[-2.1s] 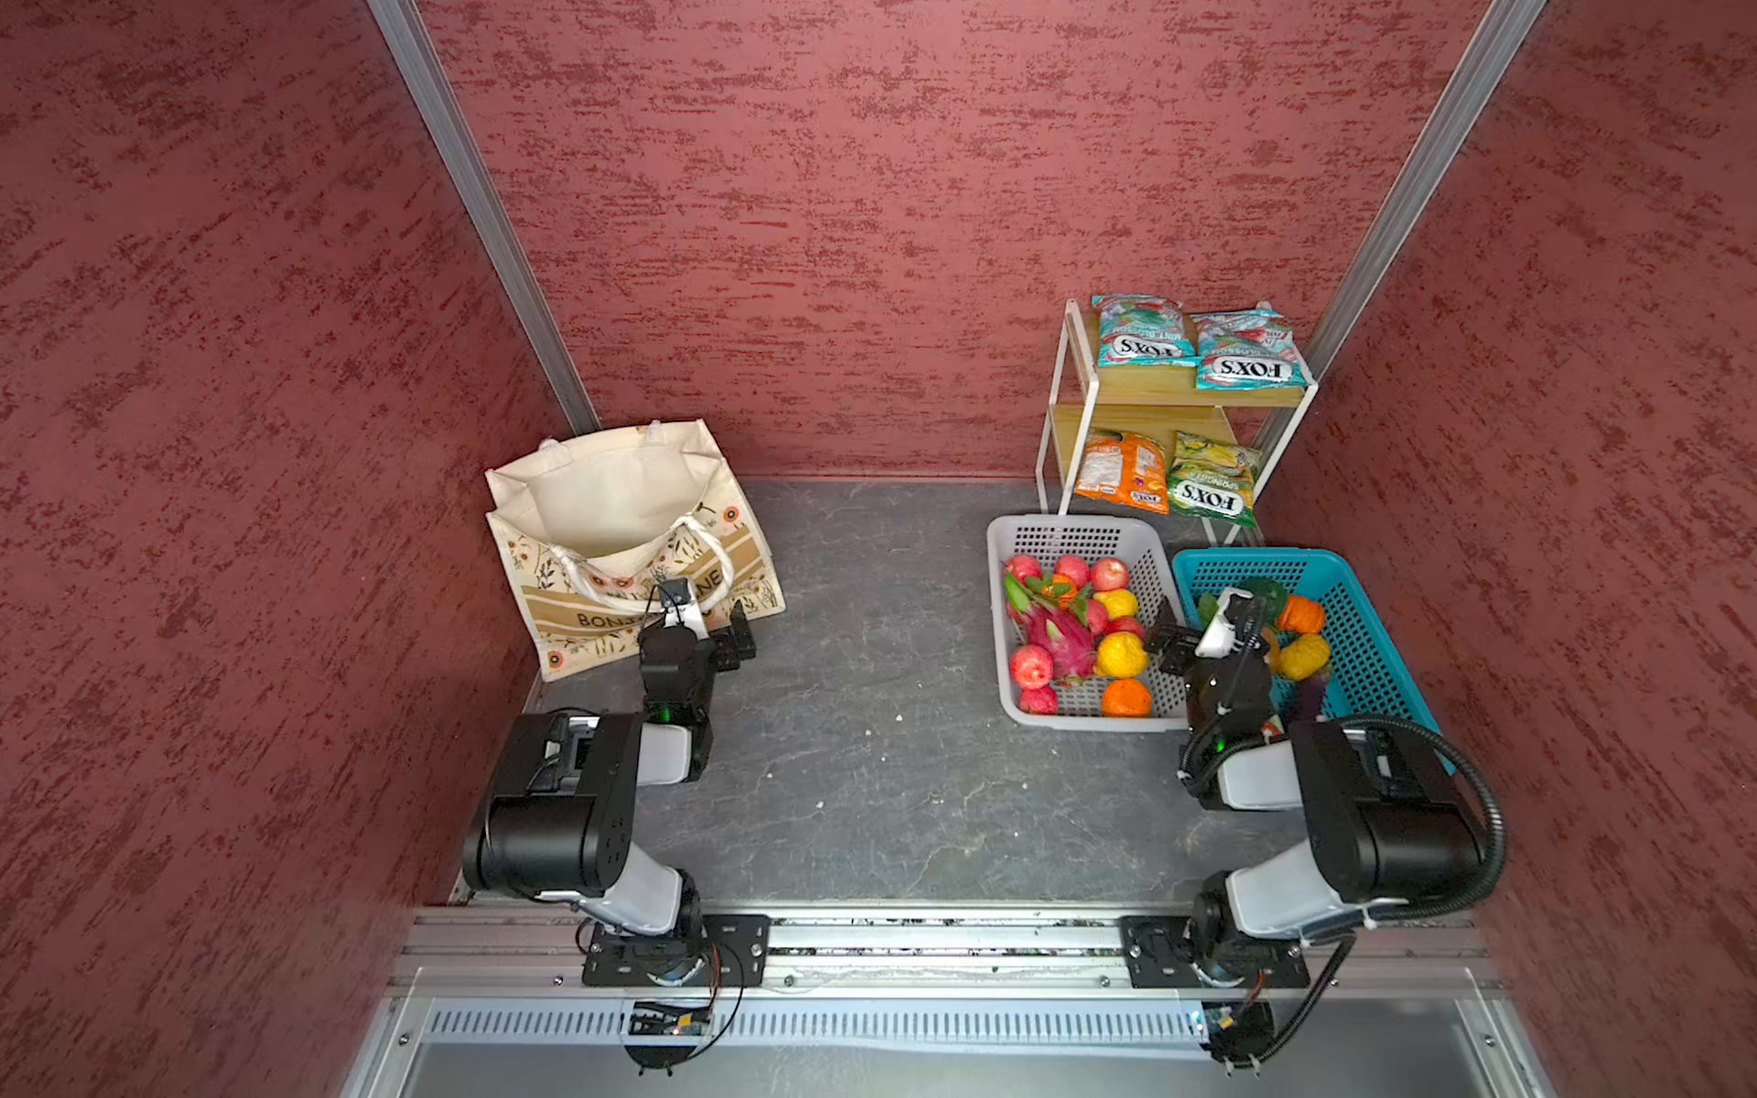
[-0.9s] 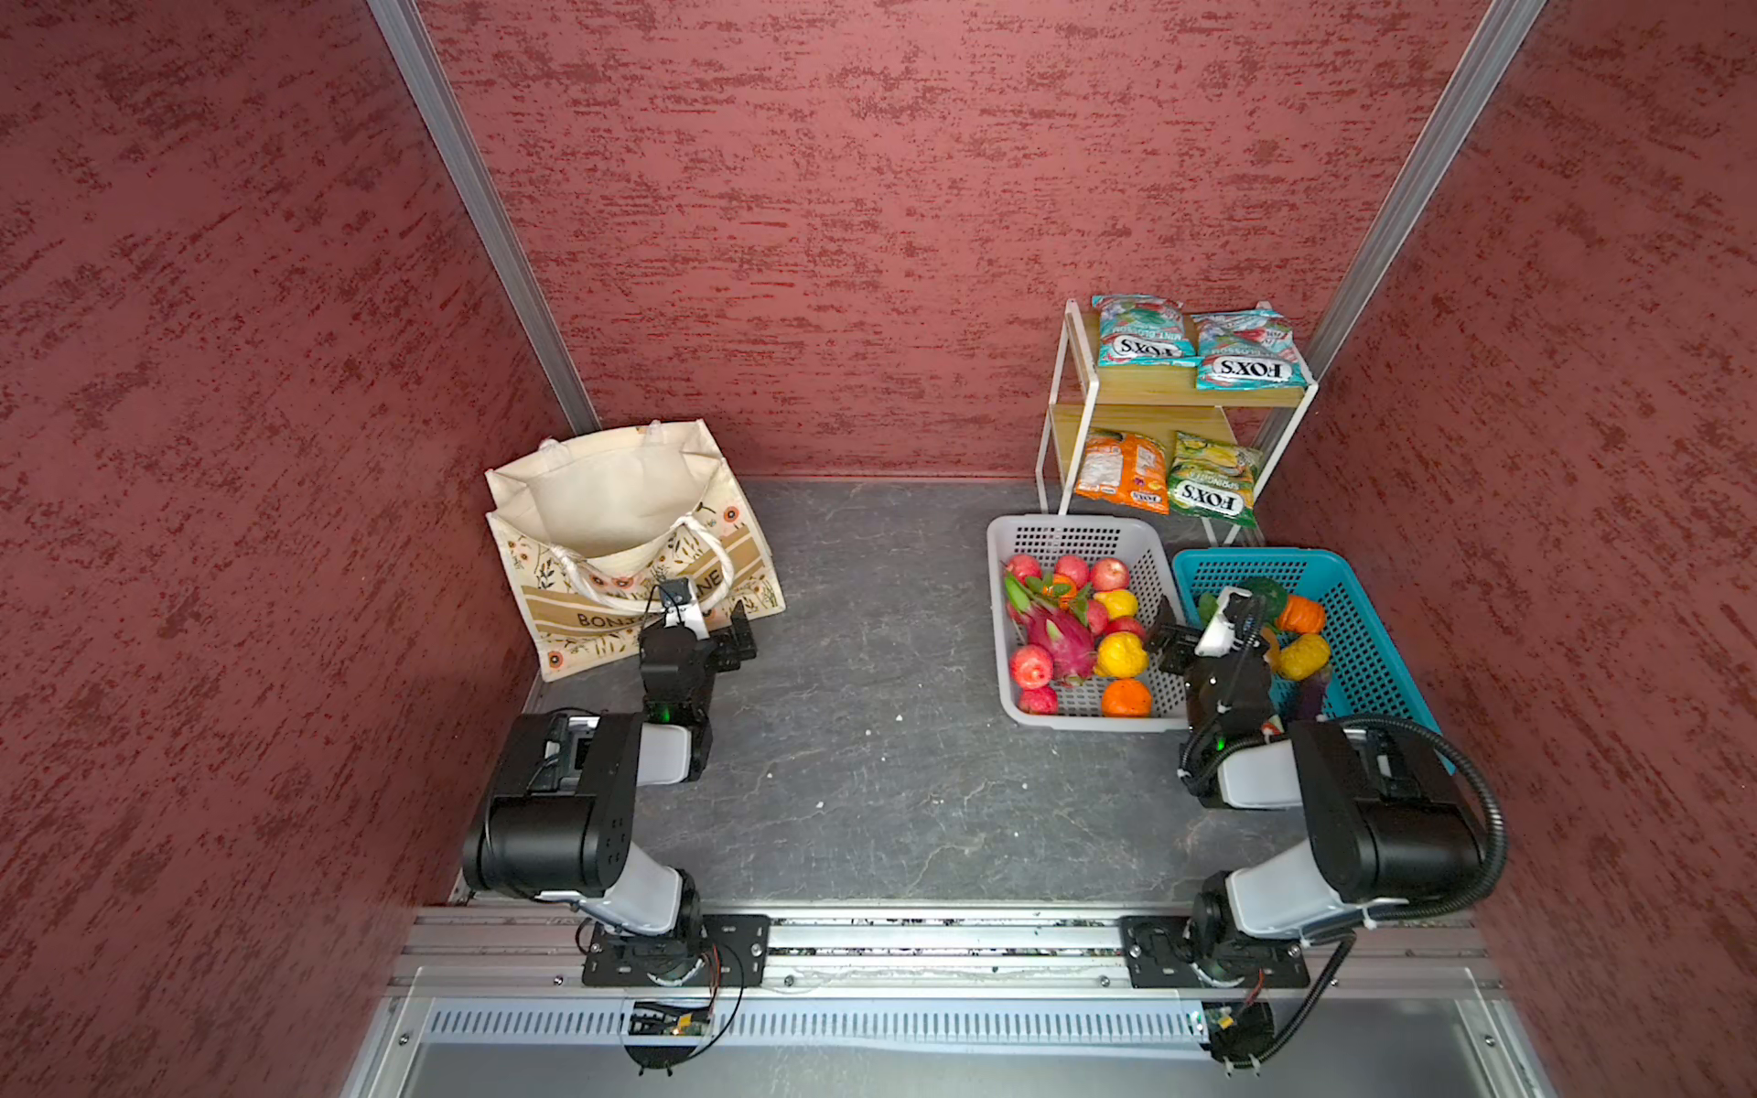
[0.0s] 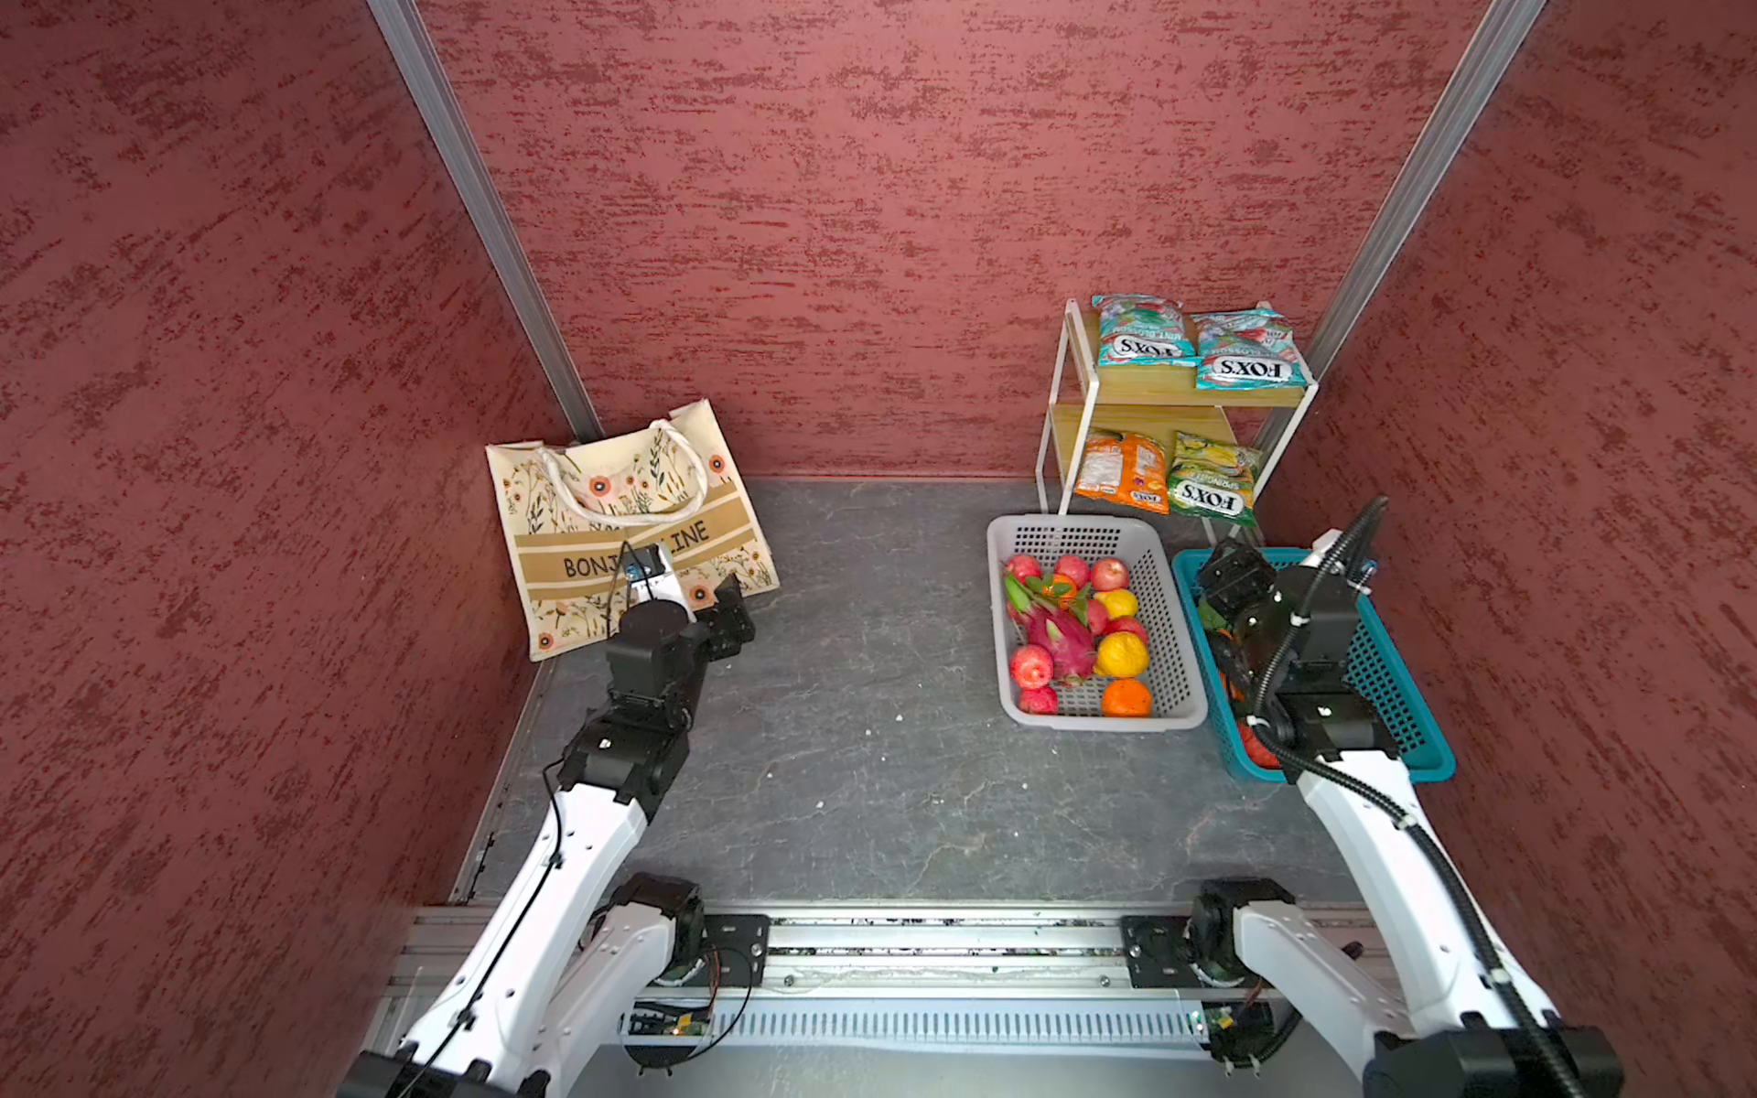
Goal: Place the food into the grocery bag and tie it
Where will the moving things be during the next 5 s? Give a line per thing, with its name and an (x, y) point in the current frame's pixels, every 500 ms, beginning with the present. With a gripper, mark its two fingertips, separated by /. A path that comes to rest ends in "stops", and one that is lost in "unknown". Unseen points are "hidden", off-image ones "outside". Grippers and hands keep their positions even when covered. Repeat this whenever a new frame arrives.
cream floral tote bag: (629, 530) (634, 524) (634, 524) (634, 524) (634, 524) (636, 524) (662, 517) (743, 532) (854, 620) (857, 630) (866, 636)
robot's left gripper: (674, 598)/(735, 581) (652, 582)/(703, 548) (606, 445)/(621, 408) (594, 452)/(584, 394) (609, 456)/(594, 402) (620, 465)/(610, 432) (621, 459)/(620, 458) (748, 469)/(748, 468) (832, 566)/(833, 566) (833, 593)/(833, 593) (836, 601)/(836, 601)
robot's right gripper: (1217, 543)/(1258, 583) (1097, 579)/(1138, 613) (1037, 583)/(1083, 604) (1046, 583)/(1094, 604) (1052, 585)/(1102, 606) (1052, 589)/(1103, 609) (1051, 589)/(1103, 606) (1037, 531)/(1087, 541) (998, 492)/(1050, 492) (938, 556)/(983, 553) (933, 587)/(948, 588)

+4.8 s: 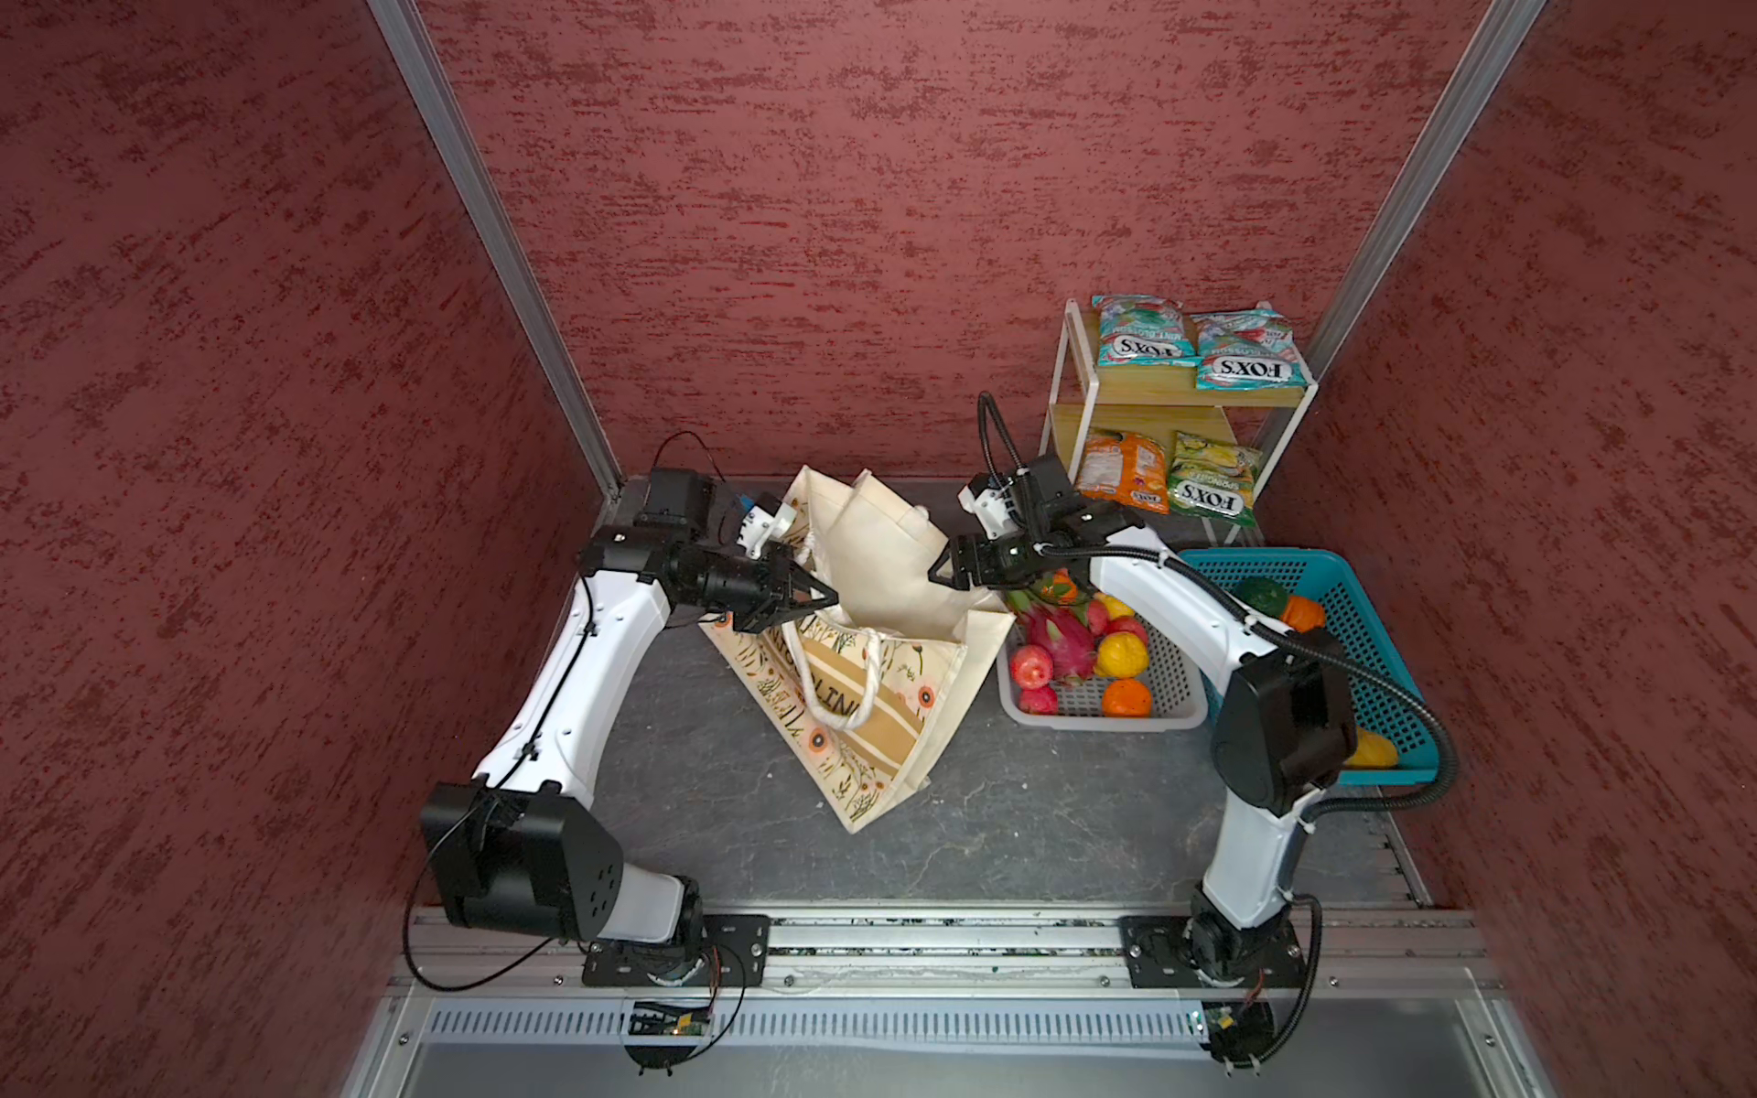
cream floral tote bag: (862, 642) (873, 623) (925, 582) (922, 585) (912, 593) (902, 602) stops
red apple: (1038, 697) (1038, 697) (1068, 705) stops
robot's left gripper: (836, 601)/(837, 600) (804, 589)/(805, 589) (763, 590)/(793, 576) (796, 593)/(840, 565) (819, 584)/(854, 565) (798, 597)/(798, 597) (733, 597)/(734, 597) (778, 585)/(800, 574) (803, 582)/(803, 582) (805, 583)/(805, 583) (799, 599)/(800, 599)
robot's right gripper: (928, 578)/(966, 578) (967, 562)/(969, 562) (998, 536)/(999, 536) (984, 542)/(986, 543) (984, 542)/(985, 542) (1009, 548)/(1010, 549) (1033, 562)/(1035, 562) (998, 568)/(1000, 568) (979, 567)/(995, 571) (960, 556)/(1007, 569) (999, 480)/(1065, 501)

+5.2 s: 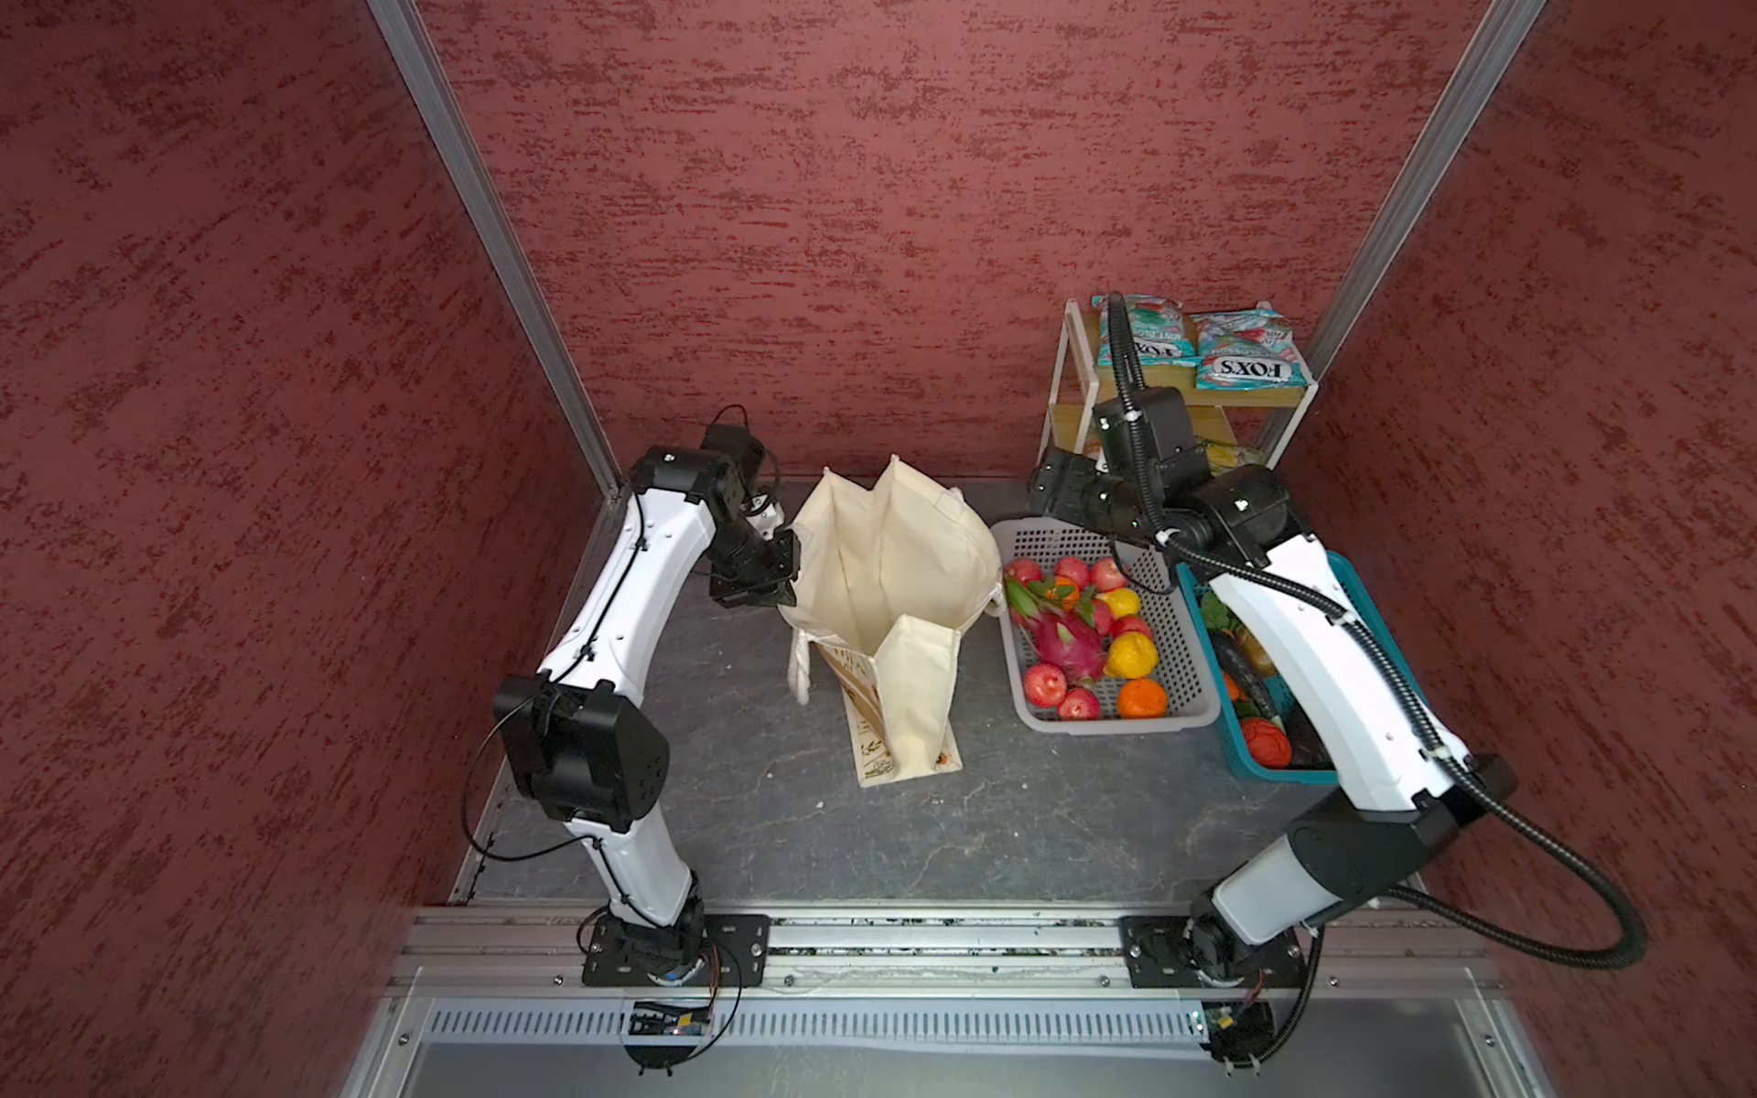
yellow lemon: (1131, 653) (1131, 653) (1131, 653) (1131, 653) (1131, 653) (1131, 653) (1128, 656) (1132, 642) (1133, 545) (956, 496) (894, 566)
robot's right gripper: (1035, 480)/(1104, 504) (1134, 610)/(1182, 661) (1143, 635)/(1174, 687) (1135, 625)/(1164, 674) (1123, 628)/(1155, 677) (1121, 628)/(1153, 673) (1122, 635)/(1150, 677) (1126, 637)/(1148, 671) (1157, 509)/(1182, 546) (943, 480)/(982, 493) (879, 548)/(917, 548)

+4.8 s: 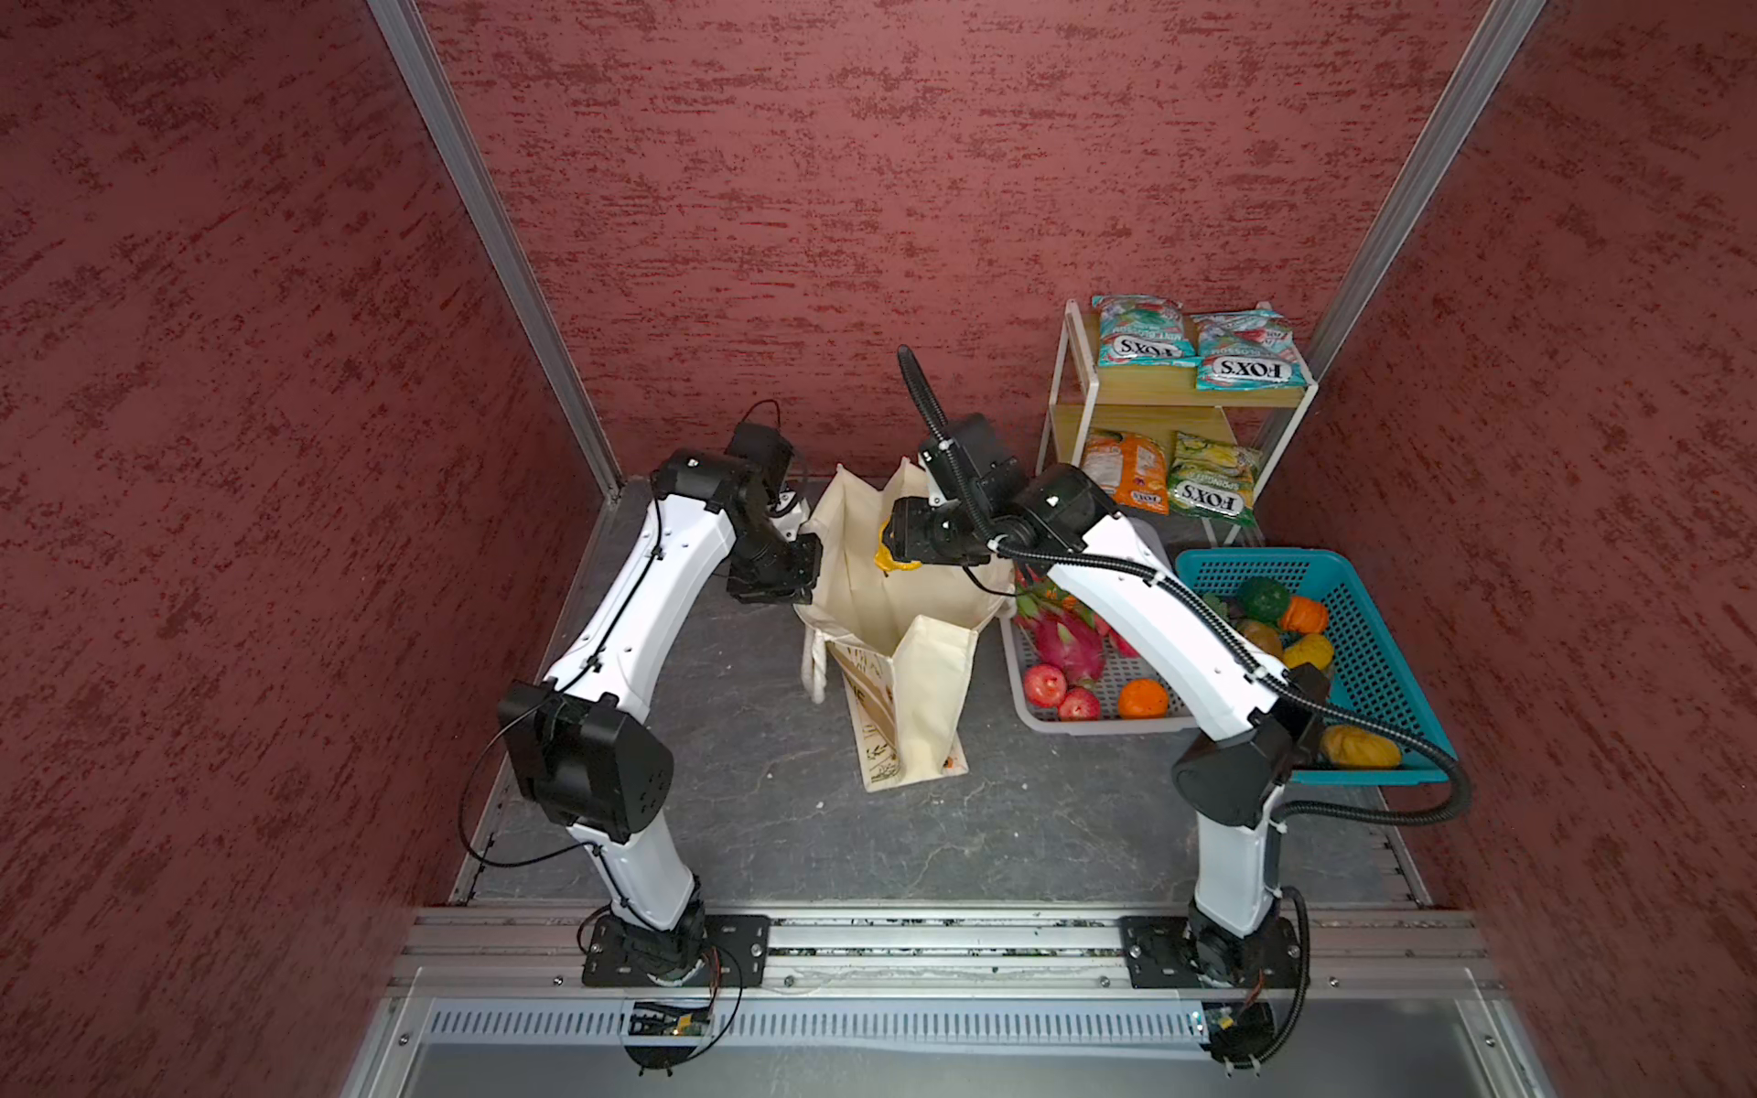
yellow lemon: (898, 552) (889, 586) (887, 615) stops
robot's right gripper: (890, 535)/(929, 538) (870, 574)/(906, 571) (867, 599)/(903, 593) (869, 629)/(907, 623) (857, 612)/(919, 600) (925, 400)/(1009, 393) (1043, 532)/(1120, 510) (1061, 635)/(1129, 624) (1040, 628)/(1097, 618) (1028, 624)/(1076, 613) (1023, 629)/(1075, 614)

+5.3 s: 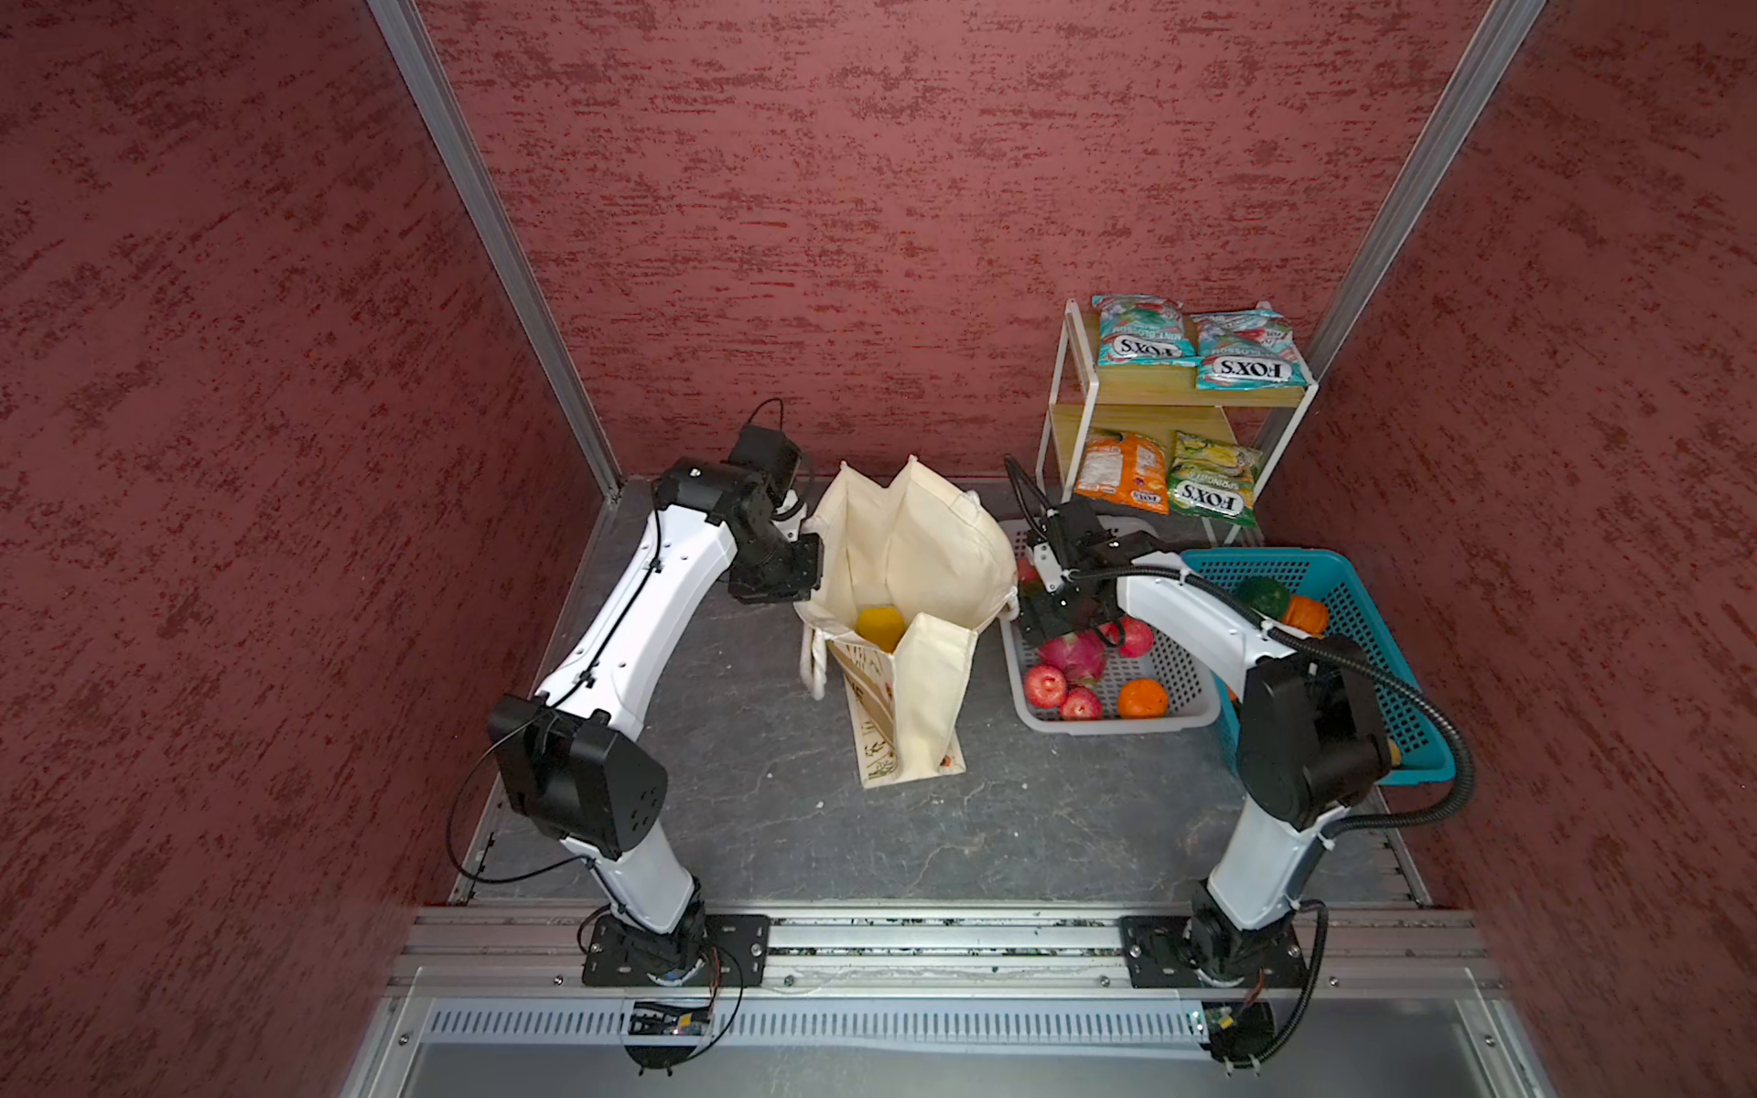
pink dragon fruit: (1068, 642) (1069, 644) (1072, 645) (1073, 647) (1075, 641) (1076, 618) (1070, 550) (1060, 472) (1001, 510) (943, 547) (884, 585)
red apple: (1043, 684) (1043, 684) (1043, 684) (1042, 685) (1039, 683) (1059, 666) stops
robot's right gripper: (1026, 633)/(1081, 614) (1024, 639)/(1081, 619) (1034, 640)/(1088, 620) (1044, 635)/(1086, 623) (1050, 628)/(1092, 621) (1053, 601)/(1095, 601) (1053, 541)/(1094, 547) (1051, 447)/(1086, 458) (941, 451)/(973, 452) (894, 522)/(927, 516) (872, 575)/(905, 561)

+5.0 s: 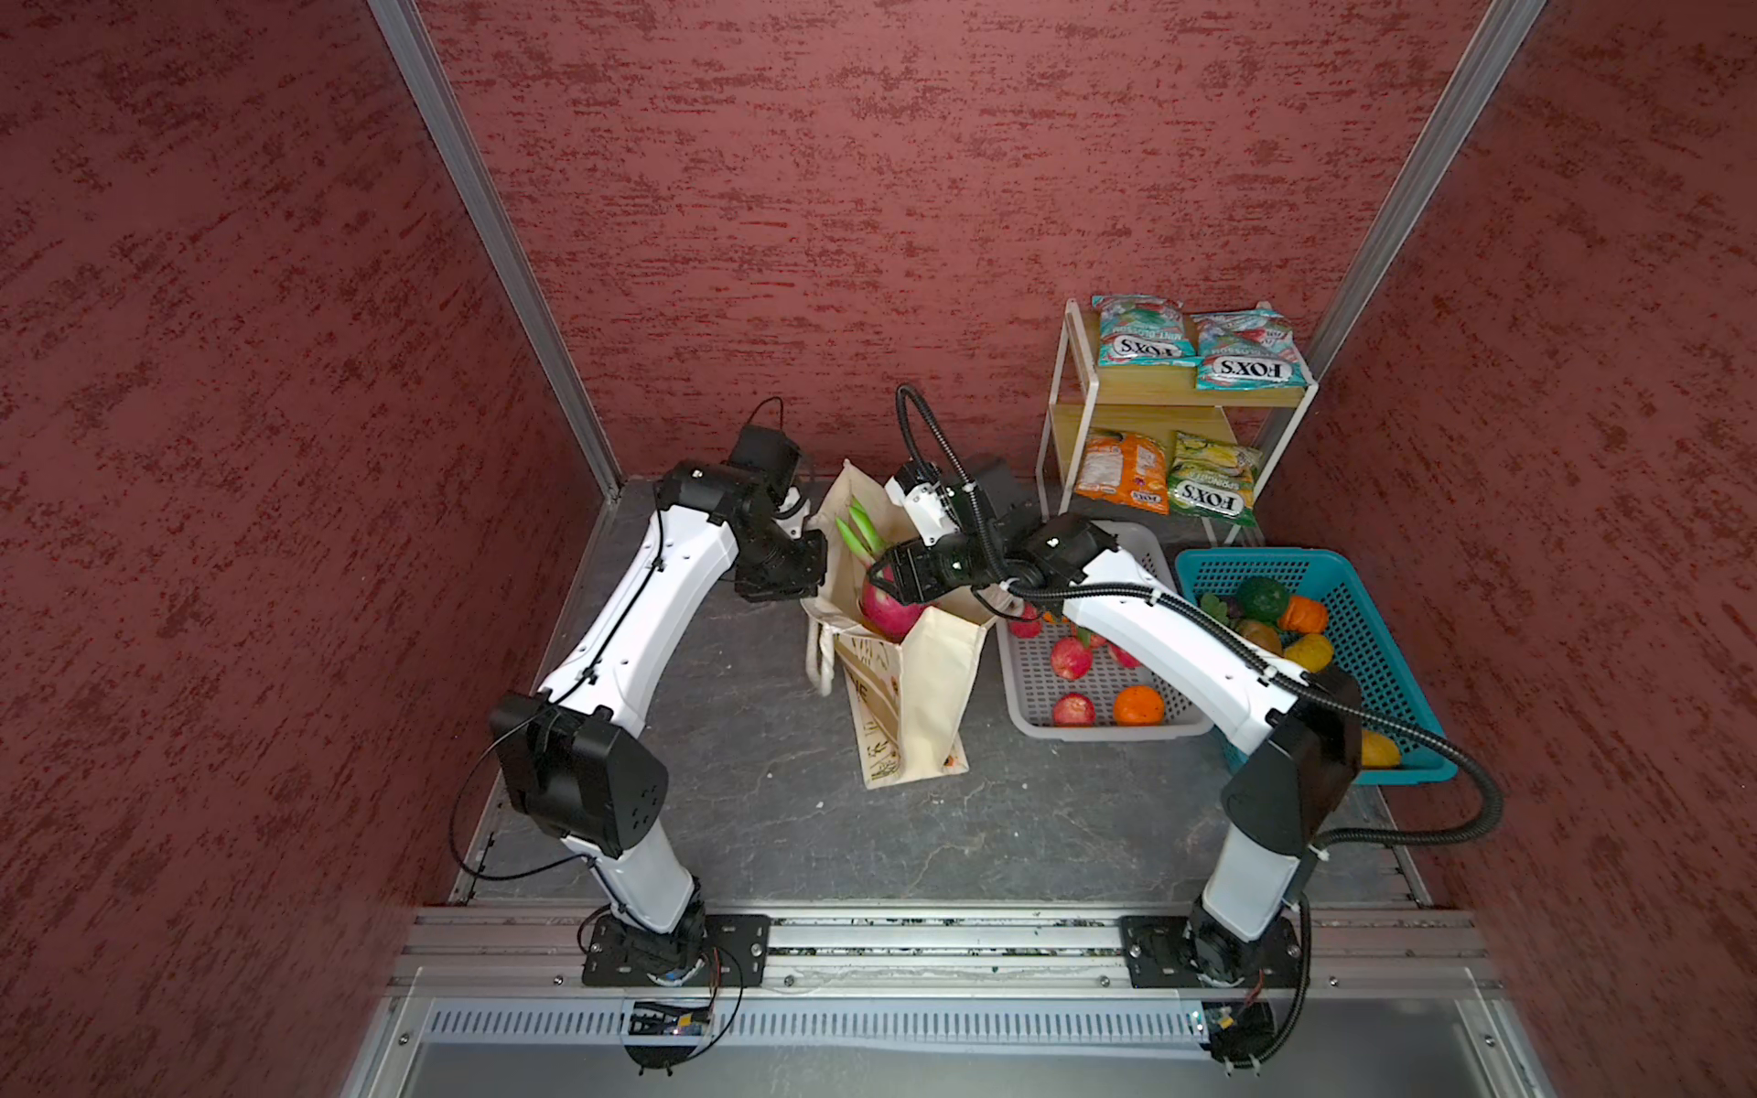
robot's right gripper: (872, 575)/(905, 561) (874, 600)/(907, 586) (876, 614)/(920, 592) (865, 597)/(917, 571) (881, 487)/(946, 461) (1050, 486)/(1128, 483) (1100, 580)/(1162, 607) (1071, 632)/(1125, 663) (1059, 649)/(1109, 681) (1055, 641)/(1100, 674) (1055, 644)/(1093, 672)

